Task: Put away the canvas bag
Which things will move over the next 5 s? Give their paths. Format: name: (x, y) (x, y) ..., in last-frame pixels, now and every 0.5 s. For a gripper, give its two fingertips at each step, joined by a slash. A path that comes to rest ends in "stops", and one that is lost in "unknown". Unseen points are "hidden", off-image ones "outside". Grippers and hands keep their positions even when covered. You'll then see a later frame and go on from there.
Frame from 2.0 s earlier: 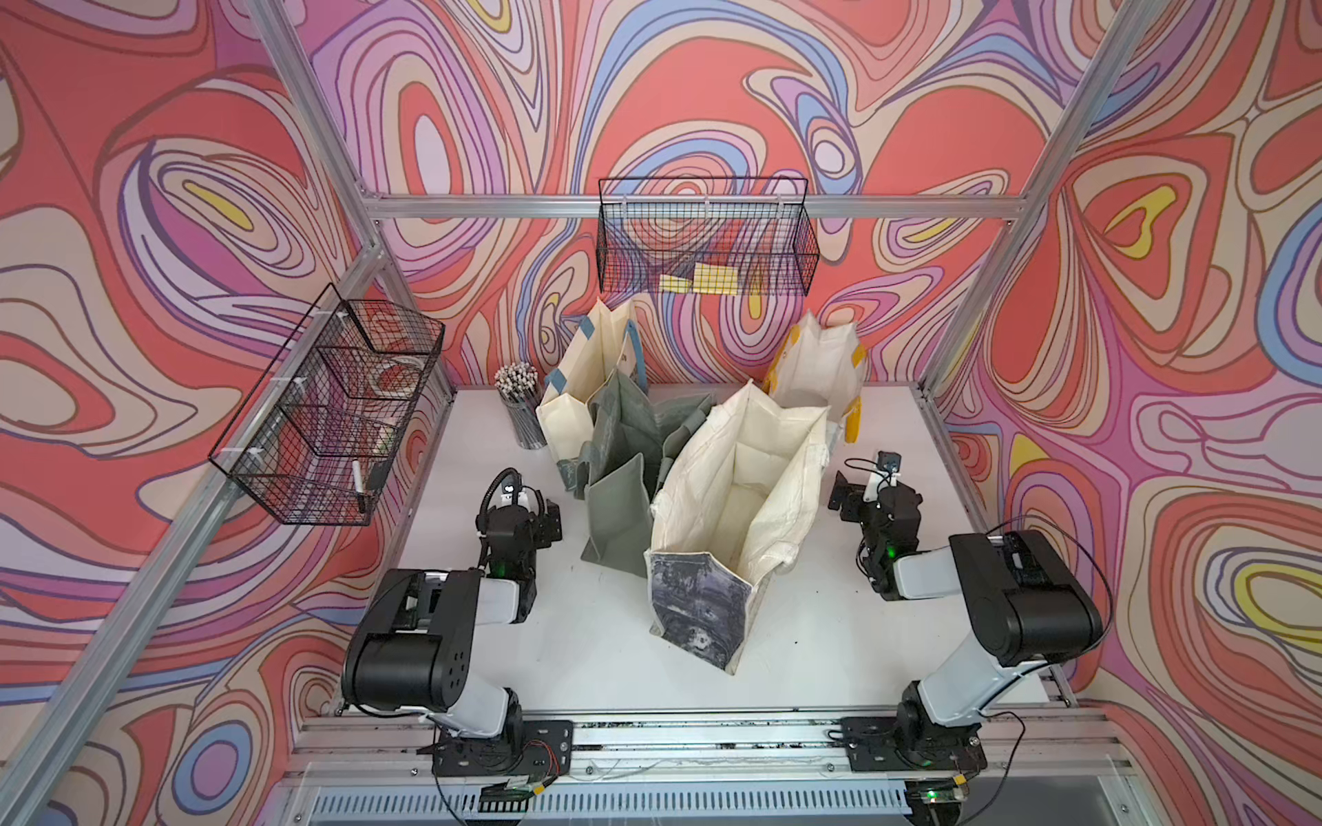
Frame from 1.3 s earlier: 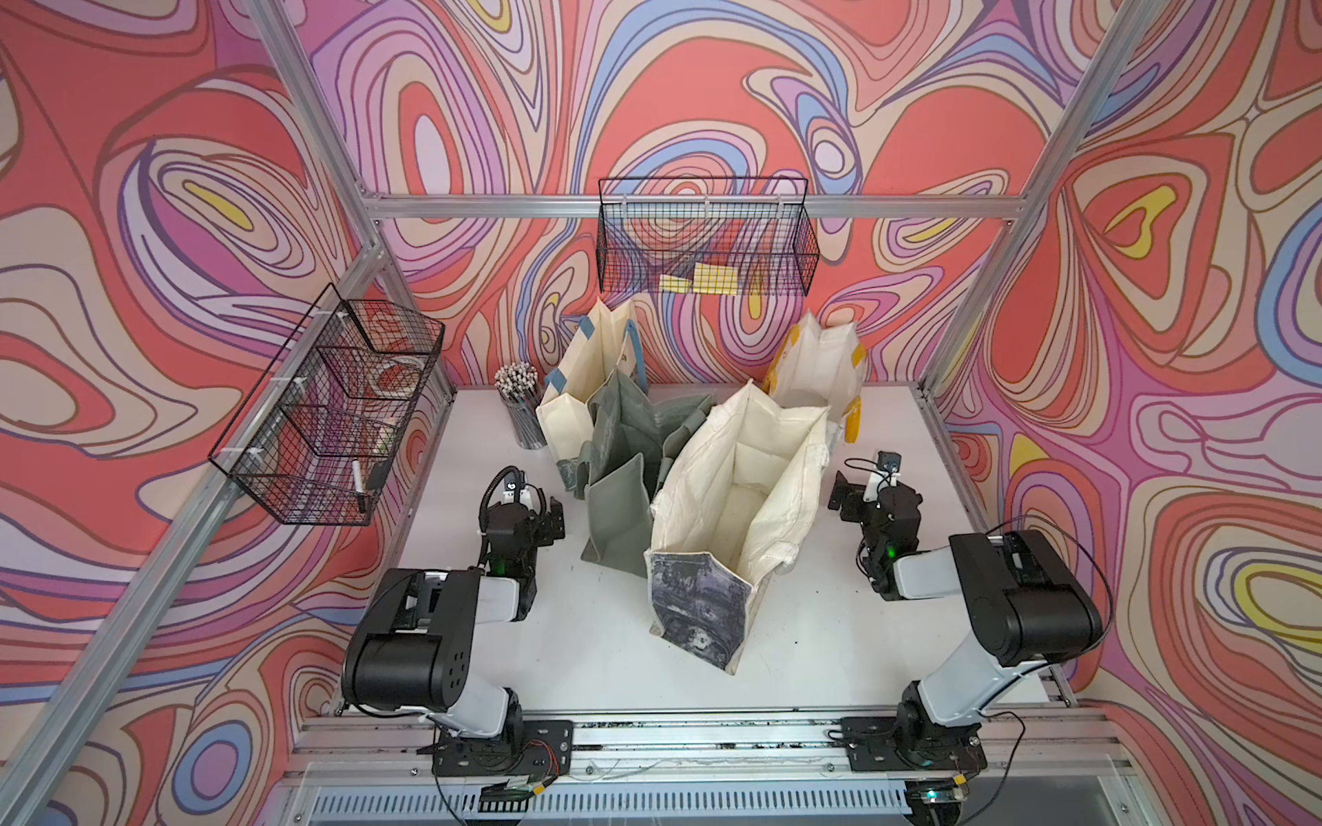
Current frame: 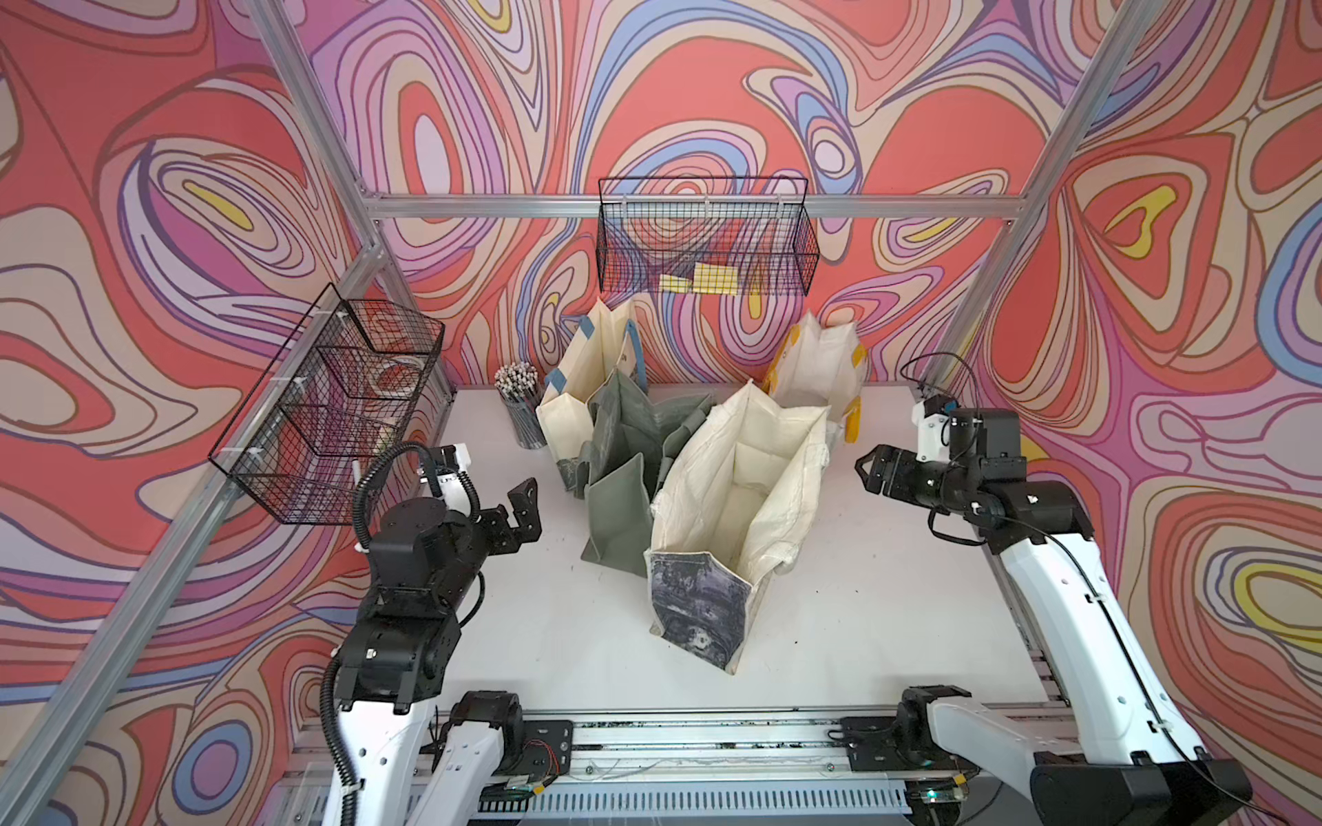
robot's left gripper: (473, 490)/(534, 482) (560, 456)/(621, 467) (650, 436)/(704, 454) (685, 456)/(724, 469) (678, 448)/(722, 463) (693, 451)/(726, 461) (696, 473)/(721, 479) (697, 497)/(724, 502) (704, 493)/(738, 500) (724, 502)/(759, 512) (747, 503)/(785, 515)
robot's right gripper: (858, 465)/(902, 477) (838, 475)/(871, 488) (811, 483)/(842, 494) (805, 487)/(824, 495) (812, 486)/(814, 487) (815, 475)/(816, 475) (803, 474)/(822, 479) (817, 501)/(849, 512) (857, 517)/(897, 525) (801, 495)/(827, 501) (783, 484)/(805, 492)

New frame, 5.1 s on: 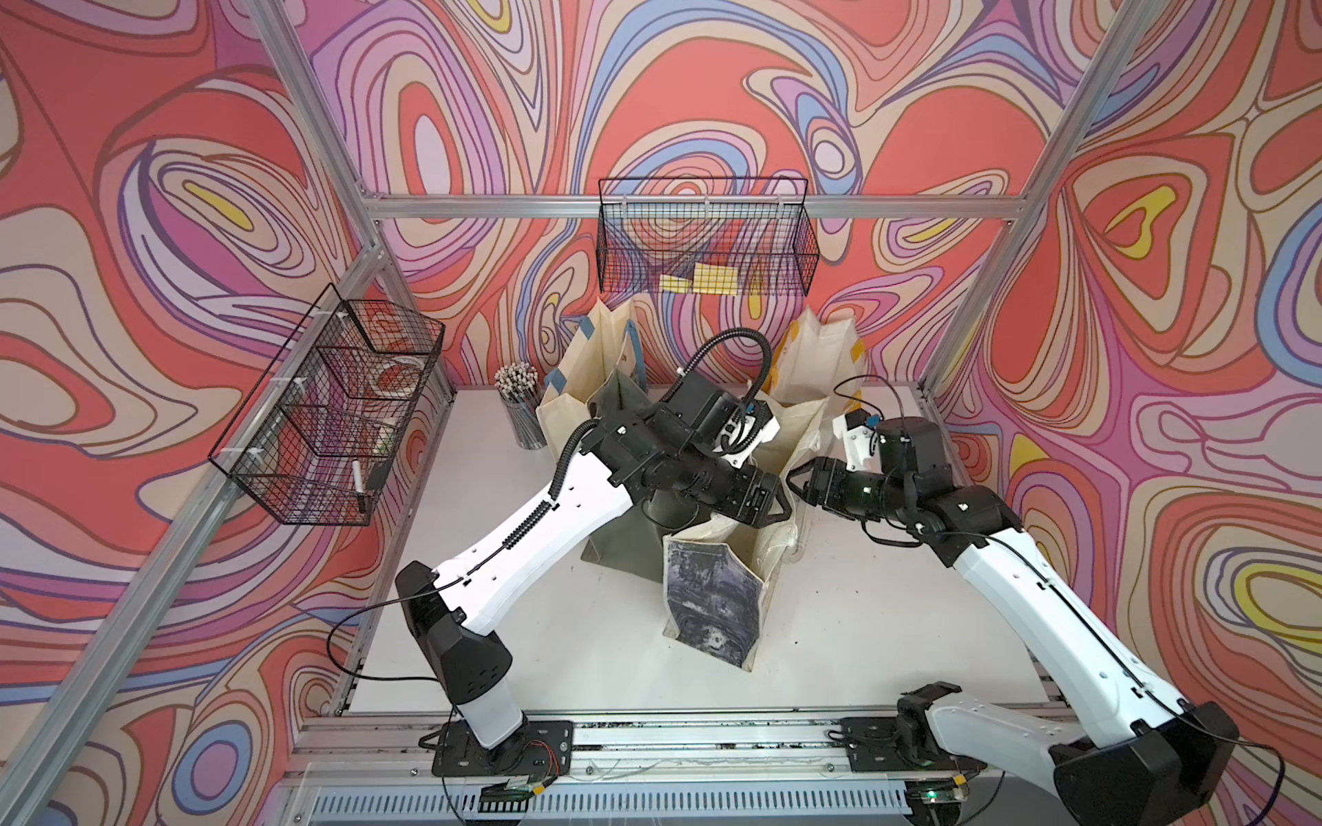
cream canvas bag with dark print: (737, 527) (738, 529) (740, 529) (740, 531) (740, 531) (744, 533) (747, 527) (754, 511) stops
robot's left gripper: (752, 502)/(789, 515) (744, 510)/(785, 526) (752, 509)/(793, 527) (753, 517)/(794, 539) (750, 519)/(769, 529) (755, 516)/(759, 517) (740, 495)/(744, 495) (755, 475)/(760, 475) (759, 468)/(764, 468) stops
robot's right gripper: (783, 478)/(805, 488) (778, 479)/(800, 490) (776, 483)/(793, 492) (773, 476)/(789, 484) (778, 479)/(793, 486) (819, 488)/(851, 487) (809, 544)/(834, 533) (799, 552)/(822, 539) (770, 558)/(794, 537) (750, 565)/(778, 543) (752, 555)/(789, 540)

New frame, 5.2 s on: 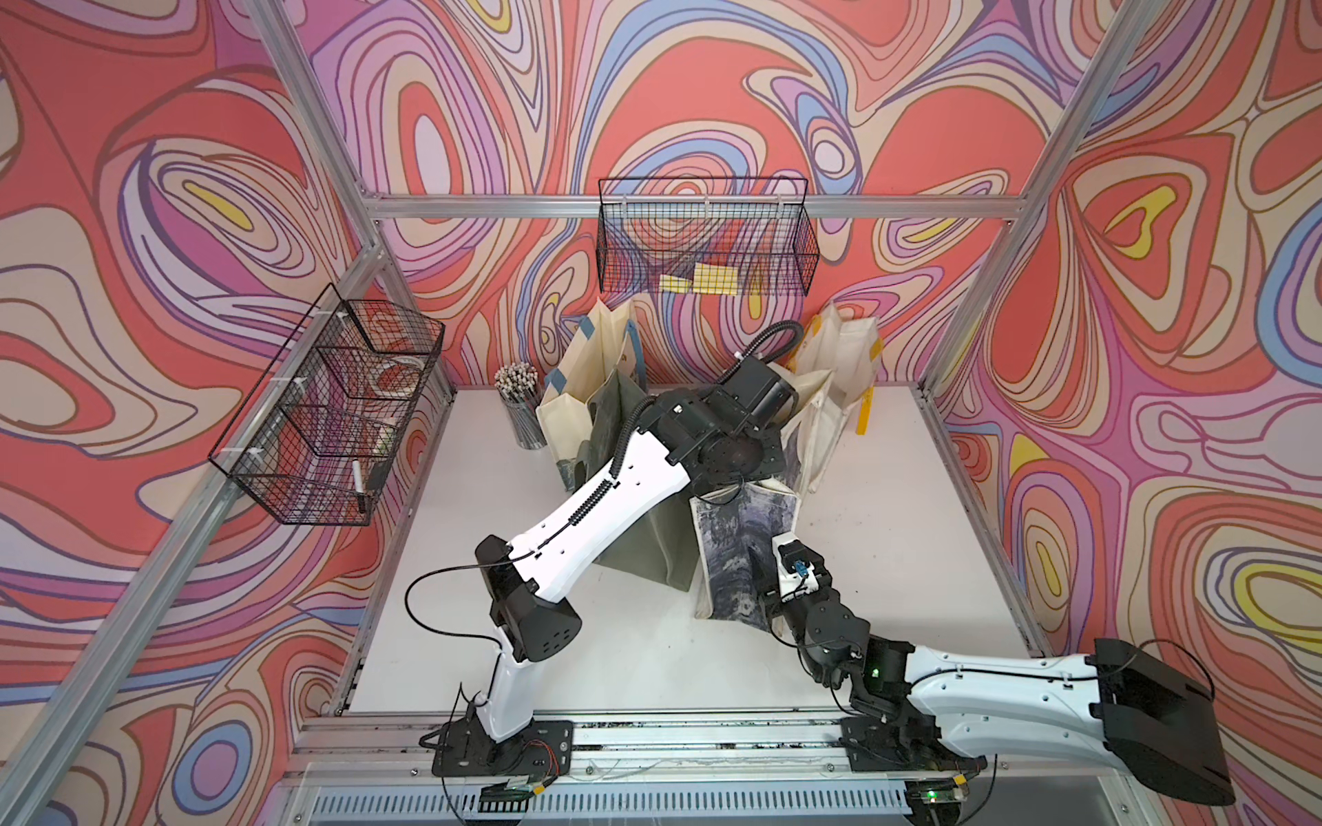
robot's left gripper: (762, 463)/(766, 462) (767, 462)/(771, 461) (765, 459)/(768, 457) (764, 457)/(768, 456) (762, 452)/(766, 451) (765, 448)/(768, 447) (768, 446)/(771, 445) (752, 436)/(776, 424) (727, 394)/(780, 398) (720, 420)/(751, 475) (745, 452)/(744, 520)
robot's right gripper: (751, 549)/(788, 536) (745, 546)/(788, 530) (725, 539)/(771, 521) (709, 538)/(763, 519) (690, 534)/(750, 519) (690, 528)/(752, 516) (711, 520)/(741, 516) (748, 519)/(752, 519) (773, 525)/(776, 524) (775, 542)/(778, 541) (784, 542)/(787, 540)

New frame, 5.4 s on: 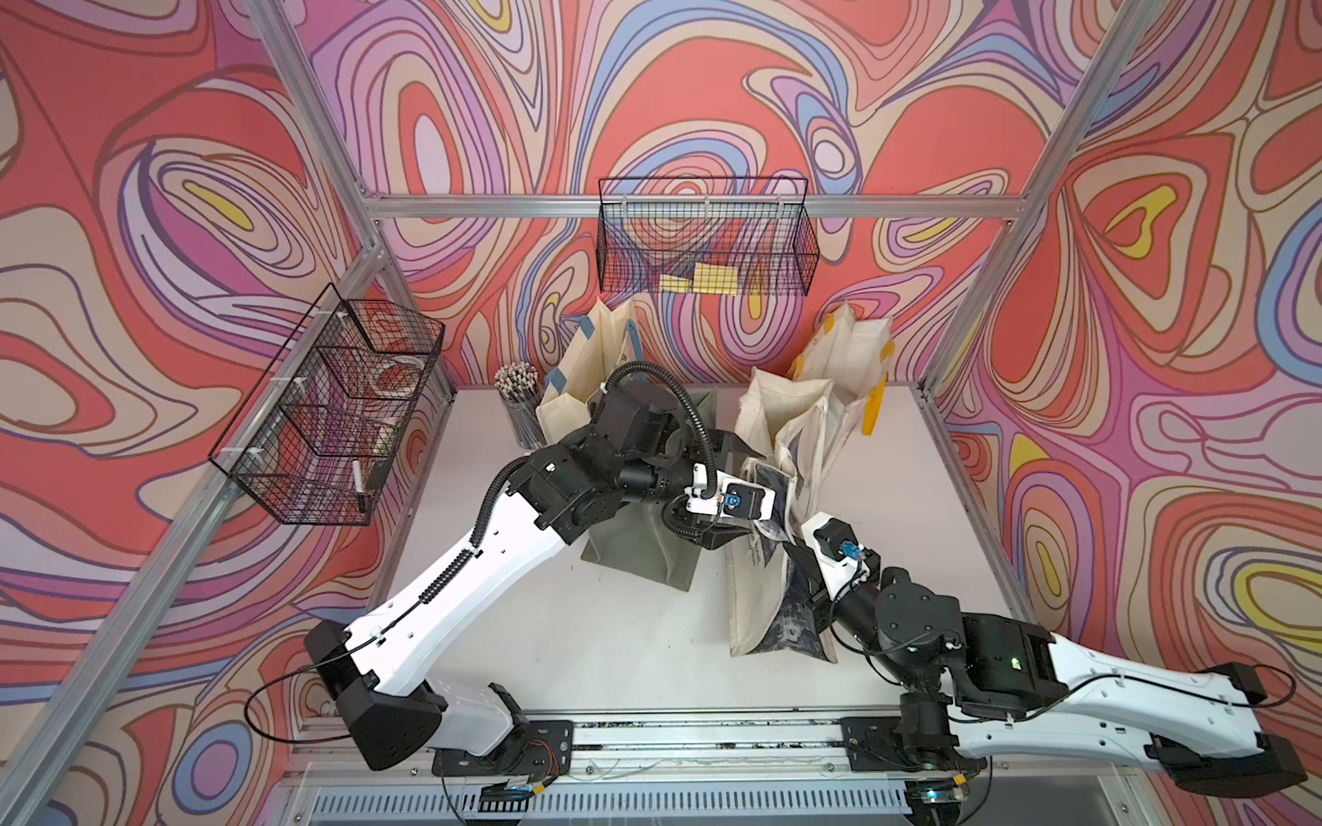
cream canvas bag with dark print: (781, 514) (783, 518) (783, 520) (782, 513) (779, 506) (776, 499) (778, 491) (788, 473) (799, 456) (810, 448) (813, 434)
robot's left gripper: (762, 459)/(749, 528) (781, 463)/(760, 534) (787, 488)/(772, 528) (791, 494)/(788, 501) (796, 467)/(794, 475) (778, 464)/(776, 471) (790, 440)/(789, 448) (816, 398)/(816, 406) (823, 376)/(823, 385) (812, 319)/(825, 371) (745, 310)/(786, 362)
robot's right gripper: (787, 542)/(789, 540) (784, 550)/(786, 548) (787, 553)/(789, 550) (779, 547)/(801, 530) (799, 526)/(827, 516) (812, 508)/(819, 505) (793, 514)/(822, 506) (813, 526)/(843, 521) (828, 536)/(832, 536) (842, 539)/(847, 538) (843, 531)/(848, 531)

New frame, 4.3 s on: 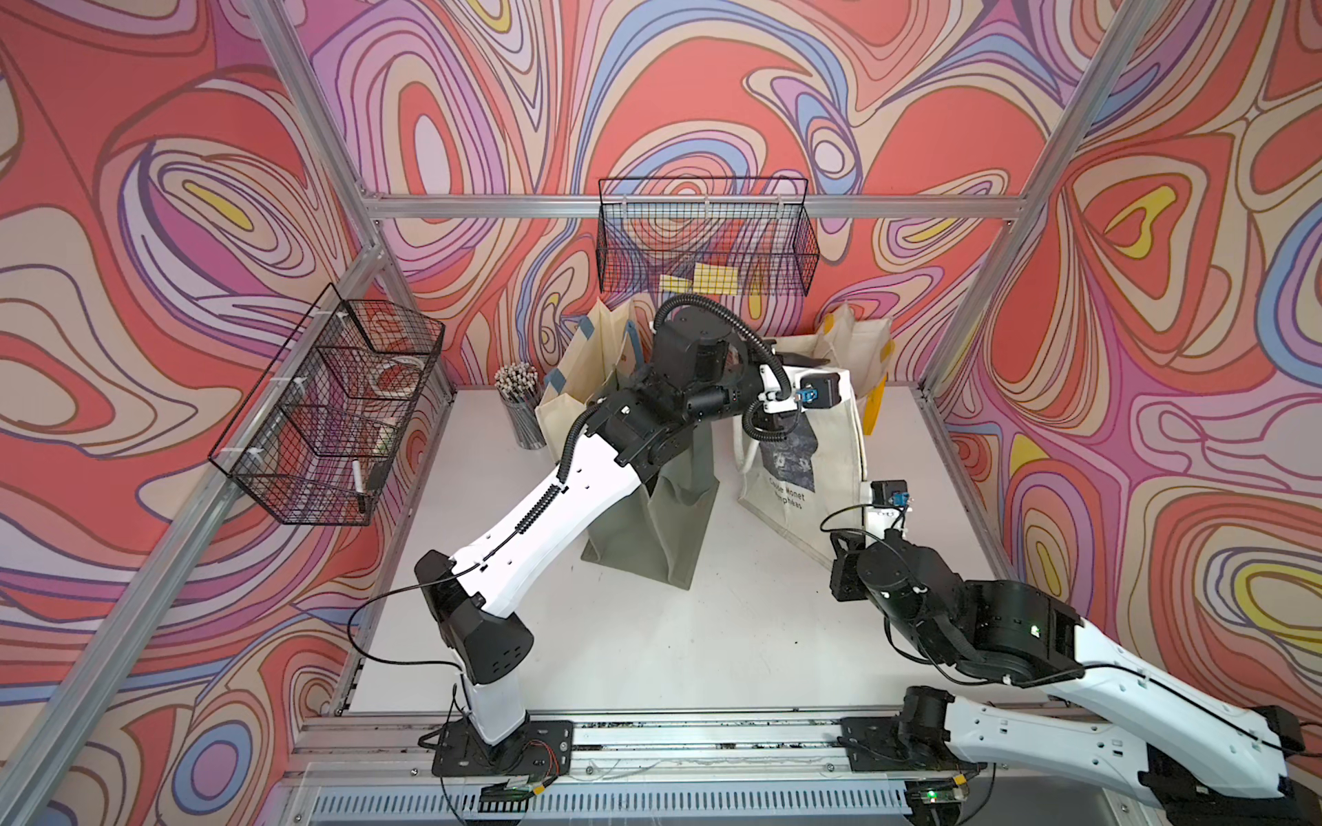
cream canvas bag with dark print: (806, 452) (813, 440) (812, 424) (806, 406) (809, 394) (816, 400) (817, 405) (818, 410) (817, 404) (817, 403) (808, 439)
robot's left gripper: (826, 360)/(827, 378) (768, 283)/(807, 343) (762, 414)/(798, 465) (787, 502)/(825, 549) (789, 496)/(837, 532) (772, 474)/(818, 500) (792, 497)/(798, 502) (784, 501)/(786, 503) (765, 496)/(790, 516) (766, 483)/(788, 496) (771, 492)/(774, 495)
robot's right gripper: (835, 533)/(839, 533) (849, 543)/(854, 543) (830, 514)/(835, 515) (819, 491)/(824, 492) (810, 477)/(814, 478) (809, 471)/(813, 474) (805, 470)/(809, 473) (800, 464)/(810, 467) (792, 453)/(797, 454) (799, 453)/(804, 454) (809, 439)/(834, 445)

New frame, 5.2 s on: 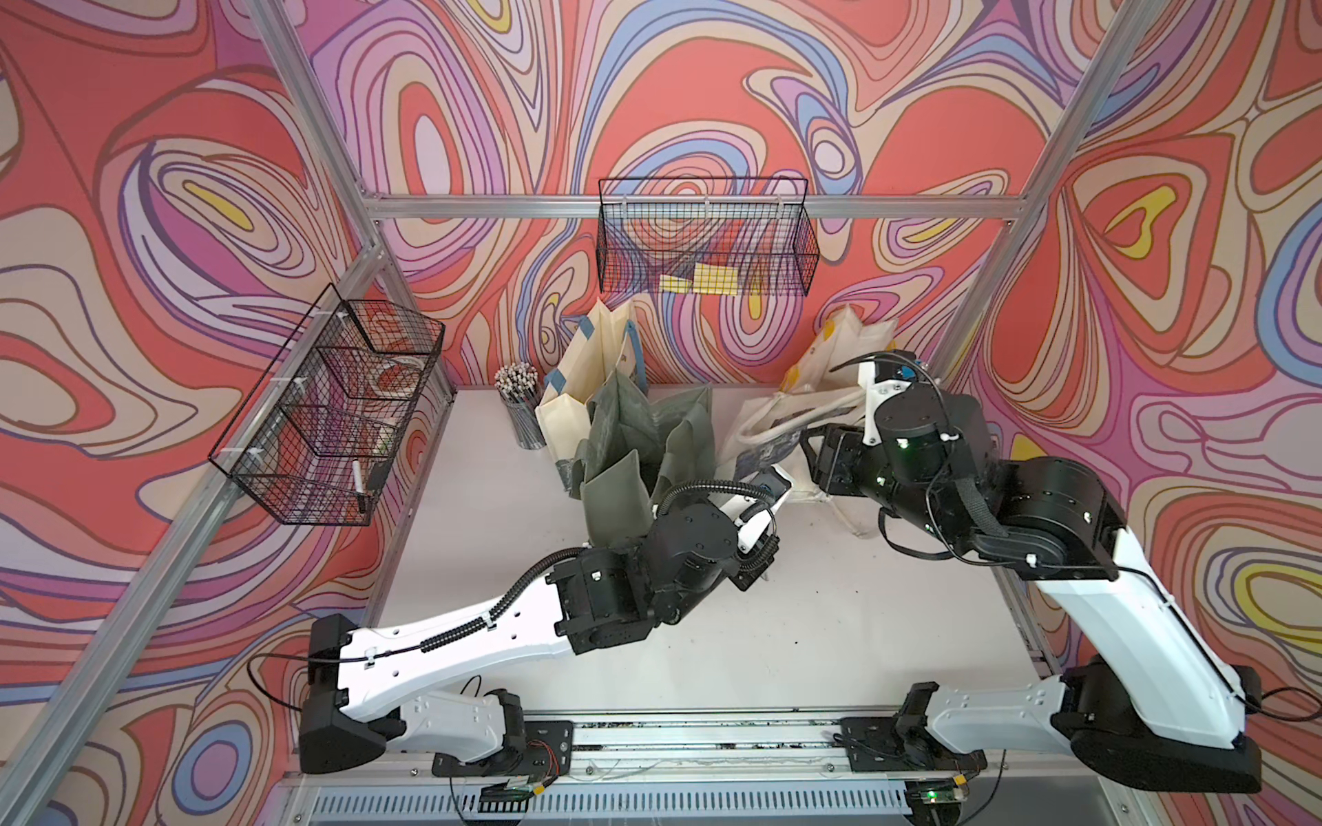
cream canvas bag with dark print: (801, 463) (779, 563) (756, 546) (760, 530) (764, 513) (755, 492) (752, 516) (750, 521) (759, 509) (776, 492) (785, 483)
robot's left gripper: (770, 504)/(773, 507) (749, 529)/(751, 532) (707, 507)/(711, 508) (711, 492)/(714, 492) (723, 469)/(726, 468) (756, 428)/(759, 427) (744, 461)/(748, 460) (726, 464)/(730, 463) (752, 450)/(756, 449) (773, 435)/(777, 434) (775, 431)/(779, 430)
robot's right gripper: (805, 434)/(836, 437) (786, 400)/(821, 400) (785, 394)/(818, 397) (838, 404)/(876, 407) (816, 484)/(845, 477) (773, 496)/(804, 479) (782, 492)/(815, 477) (788, 497)/(822, 483) (793, 495)/(823, 481) (761, 515)/(793, 499) (757, 502)/(798, 493)

